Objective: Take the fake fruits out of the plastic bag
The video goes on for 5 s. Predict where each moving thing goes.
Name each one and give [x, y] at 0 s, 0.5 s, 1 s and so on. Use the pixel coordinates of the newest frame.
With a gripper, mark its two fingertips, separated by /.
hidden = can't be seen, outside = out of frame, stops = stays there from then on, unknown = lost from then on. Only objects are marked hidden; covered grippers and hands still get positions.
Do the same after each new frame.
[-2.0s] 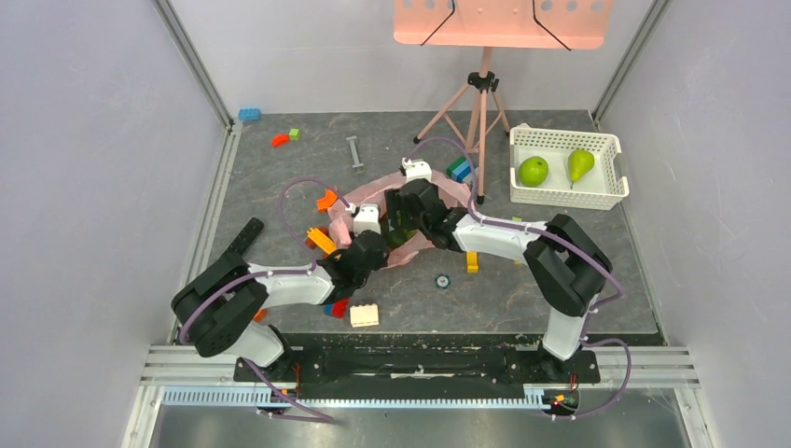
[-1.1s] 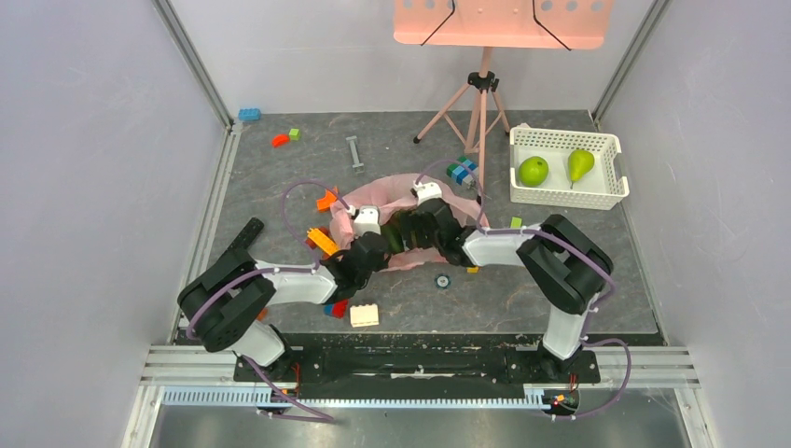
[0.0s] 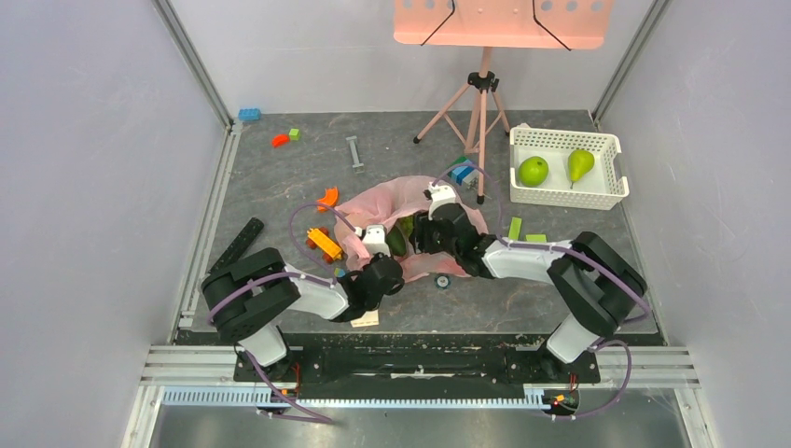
green grape bunch: [409, 228] [408, 226] [408, 225] [415, 223] [427, 220] [431, 218] [430, 218] hidden hidden hidden hidden
robot's right gripper: [411, 237]/[428, 233] [410, 237]/[421, 234] [412, 234]/[417, 232] [425, 231]/[428, 230] [443, 230]/[446, 229] [455, 226]/[465, 223] [436, 222]/[457, 216] [409, 213]/[424, 209] [387, 235]/[409, 226] [391, 247]/[403, 241] [406, 247]/[418, 241]

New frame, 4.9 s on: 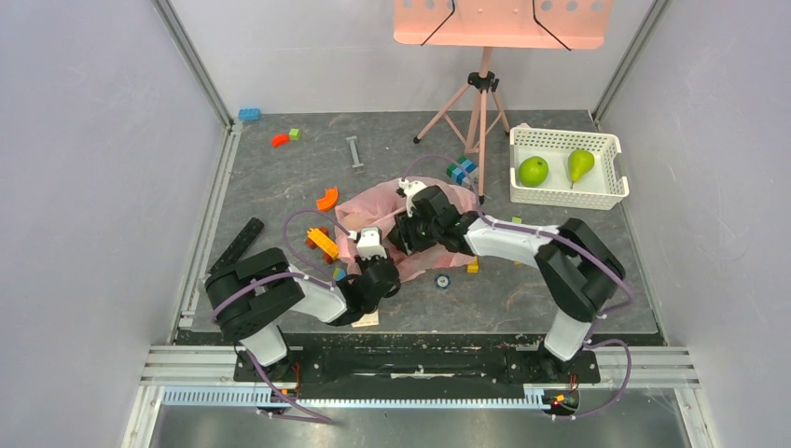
dark green avocado: [398, 236] [415, 248] [454, 199] [504, 163] [539, 164] [550, 156] hidden hidden [557, 174] [559, 173] hidden
robot's left gripper: [392, 259]/[392, 259] [392, 260]/[392, 260] [391, 261]/[391, 261] [391, 266]/[391, 266] [403, 268]/[403, 268] [409, 272]/[409, 272] stops
robot's right gripper: [400, 246]/[412, 240] [424, 267]/[436, 260] [437, 215]/[451, 208] [501, 178]/[517, 179] [536, 173]/[551, 178] [545, 162]/[559, 167] [550, 158]/[564, 163] [552, 169]/[566, 174] [550, 171]/[569, 178] [552, 160]/[576, 169] [545, 160]/[572, 172]

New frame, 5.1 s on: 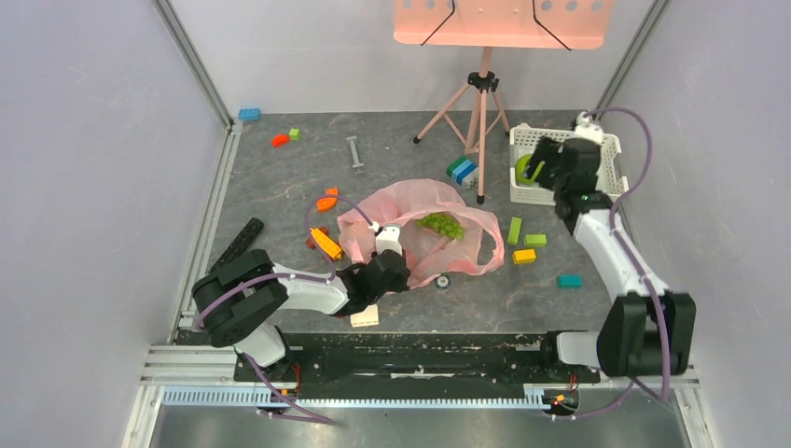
pink plastic bag: [420, 233] [420, 233] [412, 234] [399, 239] [390, 243] [388, 243] [383, 242] [384, 240] [393, 241] stops
robot's left gripper: [409, 271]/[409, 271] [408, 271]/[408, 271] [403, 270]/[403, 270] [379, 269]/[379, 269] [364, 272]/[364, 272] [365, 273]/[365, 273] [364, 274]/[364, 274] [365, 263]/[375, 262] [377, 249]/[386, 251] [343, 188]/[351, 186] [338, 179]/[344, 177]
robot's right gripper: [528, 163]/[556, 173] [449, 201]/[476, 195] [413, 244]/[426, 237] [419, 253]/[433, 247] [399, 262]/[419, 253] [372, 251]/[397, 240] [360, 236]/[388, 227] [367, 238]/[395, 227] [379, 245]/[406, 235] stops

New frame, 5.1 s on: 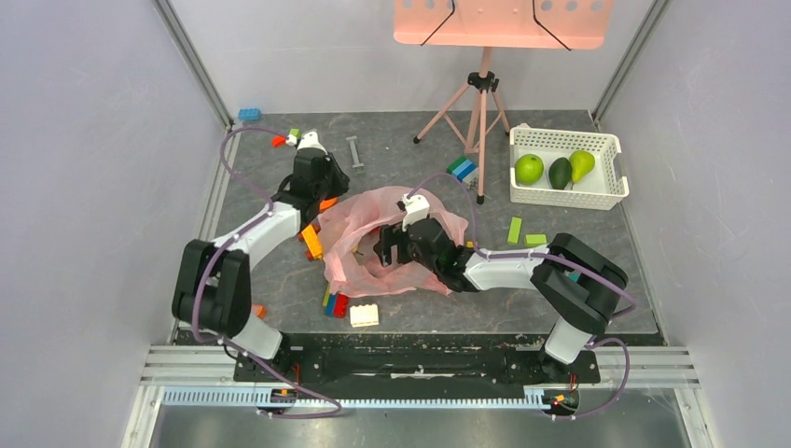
red apple: hidden hidden hidden [370, 236] [368, 237] [372, 240] [392, 252] [407, 254] [414, 248] [429, 219] [485, 172]
robot's left gripper: [341, 180]/[347, 178] [356, 177]/[361, 175] [362, 190]/[366, 189] [364, 205]/[368, 204] [372, 210]/[374, 209] [372, 212]/[375, 211] [367, 207]/[370, 206] [351, 200]/[357, 199] [331, 208]/[340, 206] [320, 228]/[333, 227] [313, 234]/[336, 234]
robot's right gripper: [375, 246]/[401, 236] [364, 239]/[391, 229] [366, 231]/[392, 224] [359, 230]/[385, 223] [354, 229]/[380, 221] [360, 232]/[381, 225] [379, 245]/[402, 236] [392, 249]/[415, 238] [402, 250]/[424, 236] [402, 220]/[427, 206] [473, 149]/[504, 148]

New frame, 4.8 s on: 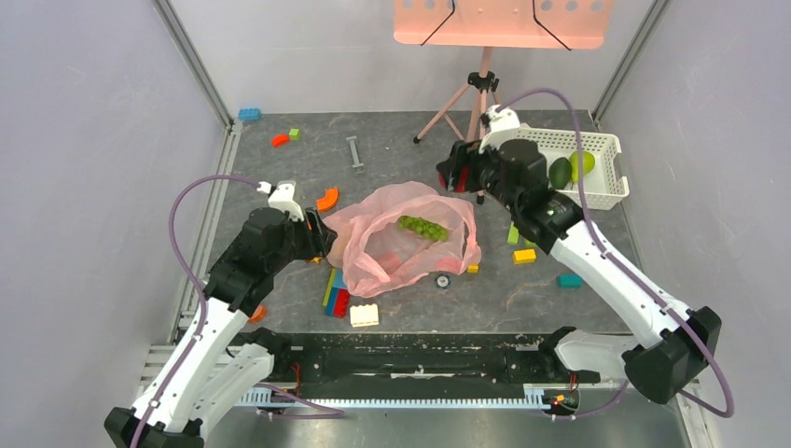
red apple: [454, 178] [536, 162] [547, 164] [551, 154] [549, 146] [550, 150] stops
robot's left gripper: [316, 233]/[335, 233] [311, 234]/[338, 234] [311, 235]/[342, 235] [310, 234]/[342, 235] [311, 235]/[343, 235] [311, 235]/[343, 236] [311, 235]/[343, 236] [312, 235]/[343, 236] [310, 238]/[337, 232] [321, 228]/[342, 220] [319, 225]/[340, 214]
robot's right gripper: [440, 165]/[469, 158] [528, 147]/[556, 155] [550, 153]/[575, 165] [547, 139]/[570, 150] [545, 133]/[568, 144] [542, 132]/[569, 145] [554, 126]/[583, 140] [521, 158]/[551, 166] [440, 218]/[461, 209] [398, 263]/[417, 253] [386, 257]/[405, 249]

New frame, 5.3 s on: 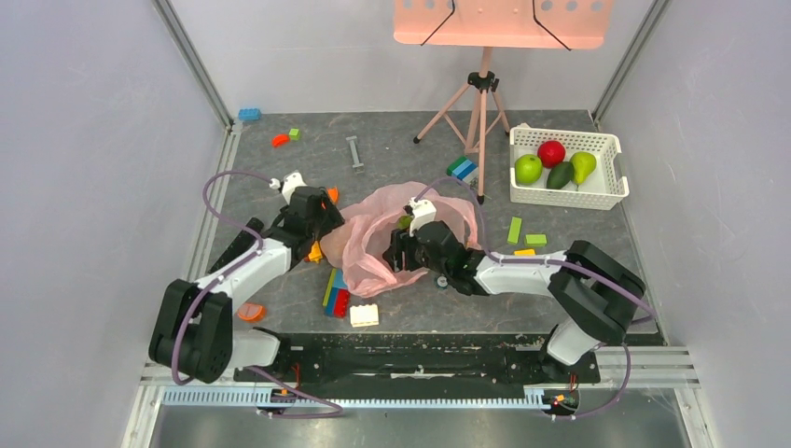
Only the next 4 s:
yellow fake fruit: hidden hidden hidden [365, 252] hidden hidden hidden [383, 251] [400, 242]
robot's left gripper: [317, 225]/[338, 213] [326, 226]/[344, 217] [341, 224]/[347, 222] [348, 224]/[348, 224] [351, 225]/[351, 225] [354, 224]/[354, 224] [356, 225]/[356, 225] [353, 225]/[353, 225] [349, 222]/[349, 222]
robot's right gripper: [384, 254]/[402, 247] [376, 250]/[394, 241] [379, 243]/[396, 236] [361, 244]/[376, 235] [349, 248]/[366, 237] [342, 256]/[360, 243] [345, 259]/[361, 248] [372, 249]/[390, 238] [390, 246]/[411, 236]

